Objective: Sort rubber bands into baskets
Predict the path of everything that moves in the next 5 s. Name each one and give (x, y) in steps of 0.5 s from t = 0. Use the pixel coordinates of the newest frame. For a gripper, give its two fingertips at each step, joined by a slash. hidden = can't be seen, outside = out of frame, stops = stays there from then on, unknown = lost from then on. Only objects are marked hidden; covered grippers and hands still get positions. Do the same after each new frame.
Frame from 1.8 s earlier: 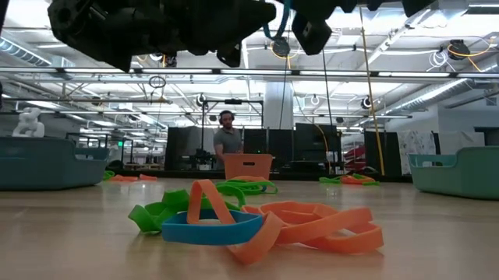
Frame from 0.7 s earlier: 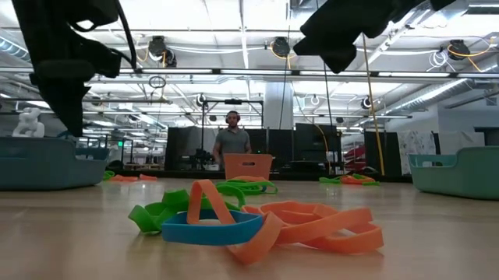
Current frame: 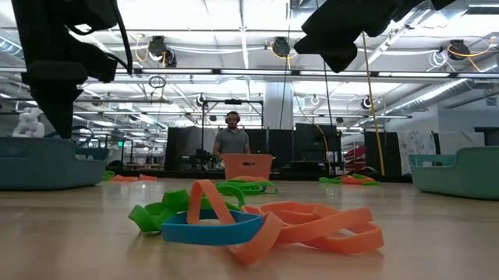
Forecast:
robot's left gripper: (66, 138)/(67, 138) (61, 137)/(63, 138) (55, 138)/(56, 139) (106, 118)/(107, 111) outside outside outside outside outside outside outside

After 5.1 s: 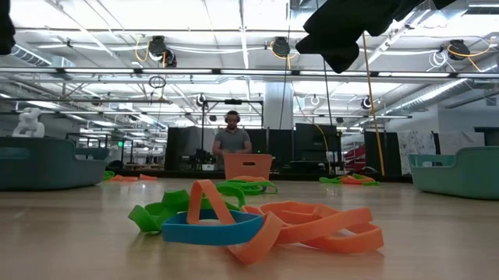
blue rubber band: hidden hidden hidden hidden hidden hidden (45, 105) (48, 127) hidden hidden hidden
robot's left gripper: outside outside outside outside outside outside (77, 100)/(77, 100) (47, 131)/(47, 131) (48, 131)/(46, 131) (141, 75)/(140, 69) (186, 100)/(174, 90)

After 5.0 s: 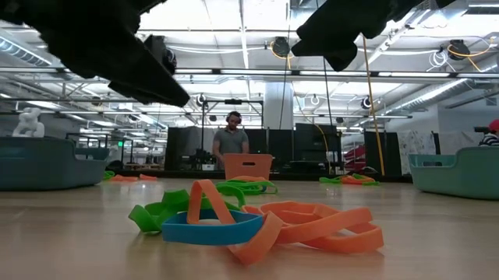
blue rubber band: (212, 228) (212, 228) (212, 228) (199, 235) (213, 215) (210, 125) (148, 92) (64, 118) hidden hidden hidden
green rubber band: (181, 209) (181, 209) (181, 209) (184, 210) (182, 205) (172, 187) (173, 198) stops
robot's left gripper: (186, 100)/(174, 90) (182, 161)/(139, 166) (200, 187)/(163, 194) (175, 258)/(129, 278) (184, 229)/(181, 231) (226, 91)/(225, 90) (160, 79)/(160, 79) (68, 106)/(68, 106) (60, 143)/(60, 143) (73, 145)/(71, 146) (88, 132)/(82, 135)
robot's right gripper: (299, 37)/(294, 52) (306, 41)/(301, 57) (314, 63)/(307, 77) (307, 52)/(302, 68) (304, 49)/(298, 65) (303, 48)/(298, 65) (305, 50)/(299, 66) (304, 49)/(299, 66) (304, 49)/(299, 65) (311, 60)/(303, 72) (316, 68)/(309, 81)

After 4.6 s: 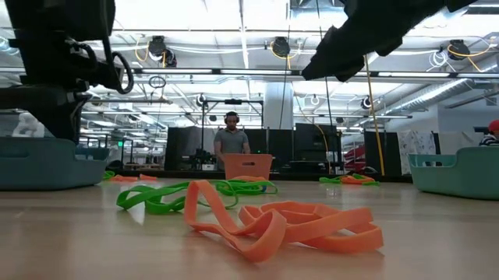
robot's left gripper: (75, 145)/(72, 148) (100, 119)/(94, 121) outside (211, 19)/(202, 9) (213, 22)/(204, 12) (211, 27)/(202, 17) (211, 27)/(202, 17) (211, 28)/(202, 18) (210, 33)/(201, 24) stops
robot's right gripper: (314, 65)/(305, 76) (317, 68)/(311, 82) outside outside outside outside outside outside outside outside outside

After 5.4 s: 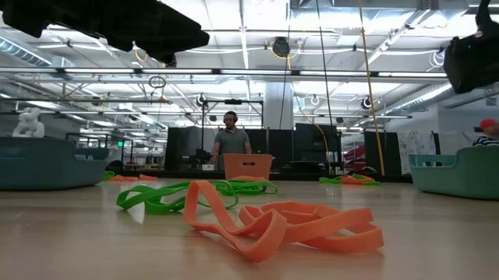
orange rubber band: hidden hidden hidden hidden hidden hidden hidden hidden (490, 192) (490, 198) (489, 206)
robot's left gripper: (208, 39)/(199, 30) (208, 39)/(199, 30) (208, 39)/(199, 30) (208, 40)/(199, 31) (208, 40)/(198, 31) (207, 44)/(198, 35) (206, 46)/(197, 37) (206, 45)/(197, 37) (206, 46)/(197, 37) (205, 50)/(195, 42) (205, 50)/(195, 42)

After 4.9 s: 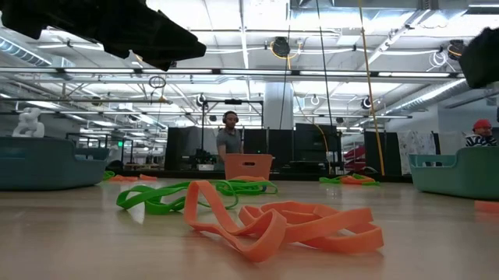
blue rubber band: hidden hidden (417, 102) (394, 84) (355, 54) (339, 41) (348, 41) (346, 35) (337, 33) (336, 35) hidden
robot's left gripper: (205, 50)/(195, 42) (205, 50)/(195, 42) (215, 33)/(207, 21) (282, 79)/(284, 57) (330, 49)/(331, 22) (329, 72)/(331, 48) (328, 81)/(329, 61) (331, 40)/(329, 15) (330, 23)/outside (338, 18)/outside (334, 18)/(334, 17)
robot's right gripper: outside outside outside (351, 59)/(351, 59) (335, 59)/(335, 59) (346, 53)/(346, 53) (346, 37)/(346, 37) (344, 38)/(344, 38) (334, 47)/(334, 47) (334, 47)/(334, 47) (338, 37)/(332, 45)

